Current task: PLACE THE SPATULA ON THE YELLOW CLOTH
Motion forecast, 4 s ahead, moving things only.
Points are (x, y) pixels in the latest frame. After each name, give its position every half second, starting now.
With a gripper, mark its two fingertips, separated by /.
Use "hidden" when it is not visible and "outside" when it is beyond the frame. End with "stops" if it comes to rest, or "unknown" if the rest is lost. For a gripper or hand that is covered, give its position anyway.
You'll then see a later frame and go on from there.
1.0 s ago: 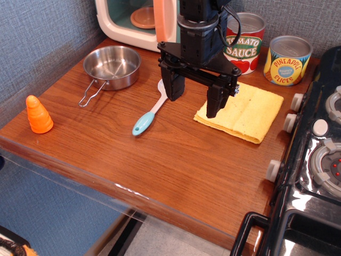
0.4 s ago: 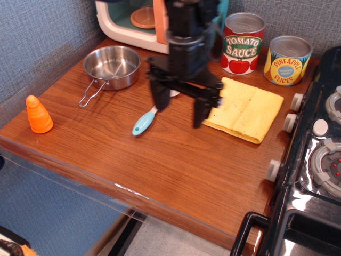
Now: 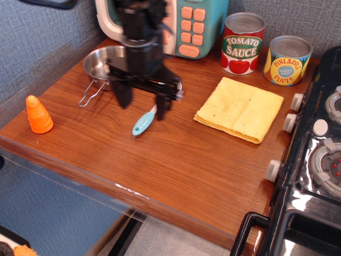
white spoon with blue handle: (158, 105) (158, 105) (158, 105) (163, 104) (182, 93) (233, 80) (241, 90) (240, 100) (240, 102)
black robot gripper: (124, 107)/(160, 119) (130, 111)/(163, 120) (138, 110)/(162, 116) (155, 110)/(164, 114) (174, 100)/(183, 103) (225, 89)/(235, 93) (231, 98)/(243, 102) (217, 91)/(251, 102) (191, 90)/(232, 105)

